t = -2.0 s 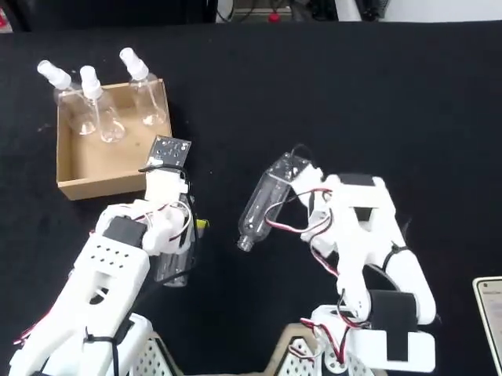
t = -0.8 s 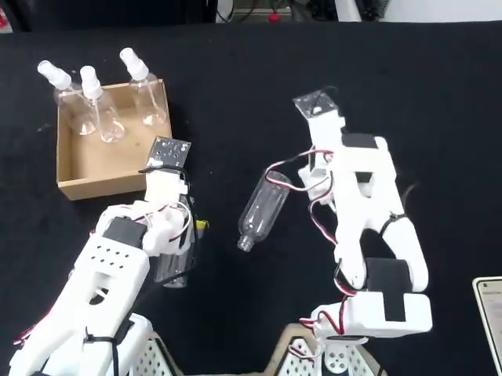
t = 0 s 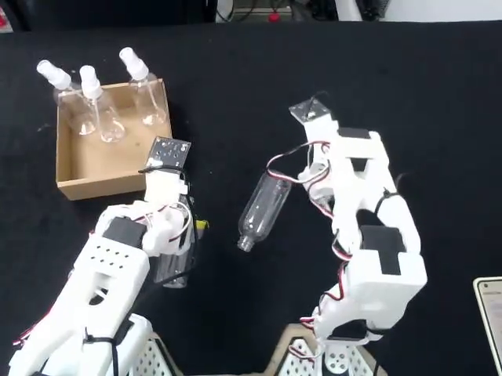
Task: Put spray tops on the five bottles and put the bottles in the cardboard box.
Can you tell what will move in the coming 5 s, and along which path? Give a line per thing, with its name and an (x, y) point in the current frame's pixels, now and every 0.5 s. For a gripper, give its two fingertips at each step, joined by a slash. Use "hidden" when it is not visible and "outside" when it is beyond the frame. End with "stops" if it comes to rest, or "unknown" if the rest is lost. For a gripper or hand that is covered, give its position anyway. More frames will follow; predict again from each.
clear plastic bottle: (177, 244) (181, 229) (188, 198) (190, 180) (192, 180) (201, 189) stops
white spray top: (327, 190) (324, 167) (302, 122) (240, 72) (209, 56) (202, 58) (196, 69) (194, 76) (189, 98) (188, 128) (202, 160)
left gripper: (166, 220)/(208, 224) (170, 204)/(211, 209) (175, 172)/(215, 179) (172, 154)/(211, 163) (174, 153)/(215, 163) (185, 160)/(225, 173) (187, 161)/(227, 175) stops
right gripper: (316, 179)/(330, 172) (317, 153)/(333, 149) (293, 101)/(317, 100) (223, 49)/(257, 45) (190, 33)/(226, 27) (180, 37)/(215, 28) (172, 49)/(203, 37) (170, 57)/(200, 45) (165, 84)/(194, 70) (165, 117)/(193, 102) (183, 149)/(211, 136)

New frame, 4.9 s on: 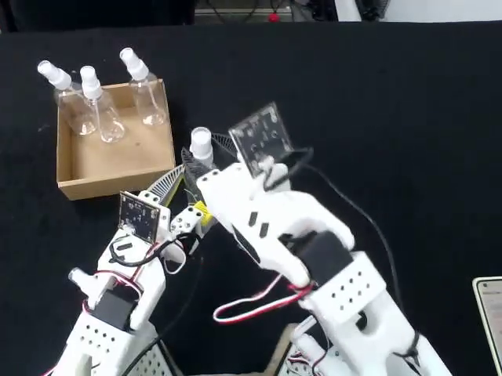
clear plastic bottle: (203, 190) (203, 190) (203, 190) (203, 190) (203, 190) (203, 190) (198, 191) (171, 183) (130, 169) (104, 157) (79, 144)
white spray top: (202, 159) (202, 164) (201, 162) (202, 163) (203, 164) (202, 164) (195, 161) (164, 153) (118, 139) (92, 127) (65, 114)
left gripper: (188, 163)/(227, 176) (187, 162)/(227, 175) (187, 163)/(227, 176) (188, 163)/(228, 176) (189, 163)/(228, 176) (190, 164)/(230, 177) (183, 164)/(223, 175) (151, 159)/(192, 163) (107, 148)/(148, 145) (80, 135)/(122, 128) (54, 122)/(95, 112)
right gripper: (184, 147)/(211, 134) (181, 156)/(209, 143) (182, 157)/(209, 142) (185, 148)/(206, 137) (187, 132)/(198, 126) (196, 138)/(203, 134) (218, 147)/(226, 143) (247, 162)/(254, 158) (249, 178)/(256, 175) (247, 180)/(255, 177) (246, 181)/(253, 179)

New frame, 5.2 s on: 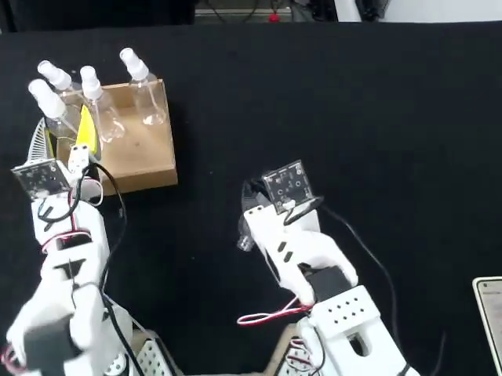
clear plastic bottle: (69, 139) (65, 142) (64, 143) (68, 142) (72, 149) (75, 157) (74, 153) (78, 158) stops
white spray top: (55, 109) (49, 114) (46, 117) (52, 115) (57, 123) (61, 132) (60, 128) (64, 136) (66, 135) stops
left gripper: (43, 117)/(85, 105) (36, 123)/(75, 111) (35, 127)/(72, 114) (39, 125)/(78, 113) (44, 134)/(82, 121) (49, 144)/(86, 131) (49, 139)/(85, 126) (49, 146)/(87, 132) (44, 148)/(90, 133) (40, 153)/(93, 137) (42, 164)/(95, 148)

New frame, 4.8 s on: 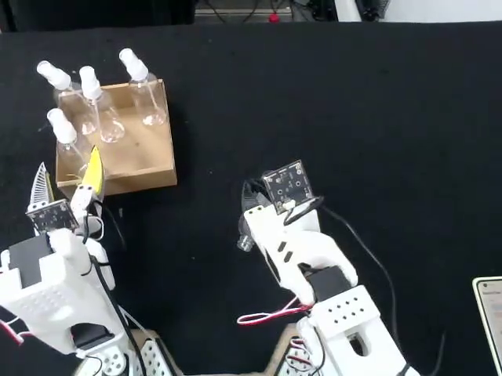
left gripper: (42, 161)/(95, 145) (42, 168)/(96, 152) (37, 164)/(93, 146) (6, 161)/(65, 133) (0, 165)/(50, 125) (0, 188)/(46, 145) (0, 192)/(43, 146) (0, 168)/(50, 130) (75, 182)/(134, 172) (139, 190)/(187, 193) (162, 186)/(191, 189)
right gripper: (245, 182)/(252, 179) (249, 197)/(256, 193) (250, 197)/(257, 194) (250, 197)/(257, 194) (250, 197)/(257, 194) (250, 197)/(257, 194) (250, 197)/(257, 194) (250, 197)/(257, 194) (268, 188)/(276, 186) (281, 182)/(289, 180) (283, 182)/(291, 180)

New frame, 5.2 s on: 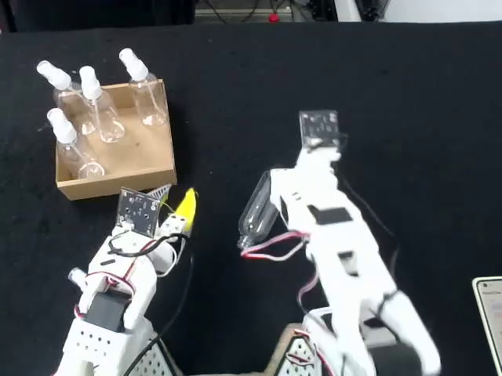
clear plastic bottle: (264, 209) (256, 220) (248, 237) (251, 240) (253, 239) (254, 240) (255, 241) (257, 242) (259, 240) stops
left gripper: (171, 185)/(192, 188) (171, 188)/(198, 194) (171, 189)/(198, 196) (194, 215)/(216, 226) (220, 237)/(240, 258) (220, 248)/(238, 273) (209, 241)/(226, 265) (196, 228)/(213, 252) (202, 231)/(217, 258) (213, 239)/(226, 270) (202, 233)/(228, 269)
right gripper: (284, 182)/(292, 180) (273, 208)/(280, 208) (280, 209)/(288, 208) (298, 201)/(306, 200) (289, 204)/(297, 201) (289, 203)/(296, 201) (286, 206)/(294, 203) (282, 210)/(290, 207) (289, 206)/(297, 204) (301, 199)/(309, 197) (302, 199)/(310, 197)

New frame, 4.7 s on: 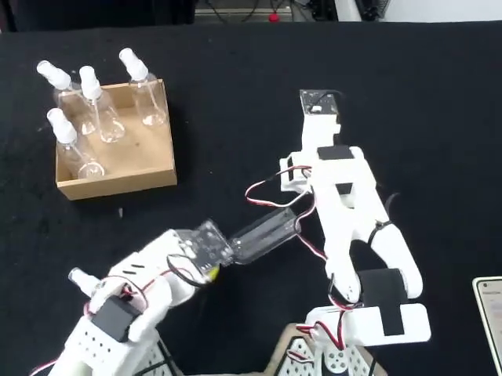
clear plastic bottle: (261, 238) (261, 238) (261, 238) (262, 243) (263, 249) (264, 254) (263, 256) (233, 265) (214, 268) (213, 265) (212, 262)
left gripper: (206, 233)/(220, 265) (200, 233)/(234, 271) (209, 231)/(236, 267) (201, 231)/(230, 268) (194, 230)/(224, 269) (199, 238)/(227, 280) (203, 240)/(229, 282) (204, 240)/(231, 282) (194, 242)/(219, 282) (178, 245)/(200, 281) (162, 248)/(181, 281)
right gripper: (302, 199)/(310, 197) (302, 199)/(310, 197) (302, 199)/(310, 197) (297, 210)/(305, 208) (291, 220)/(299, 218) (300, 222)/(308, 220) (309, 243)/(317, 240) (277, 258)/(285, 254) (260, 248)/(268, 244) (276, 237)/(284, 234) (292, 226)/(300, 223)

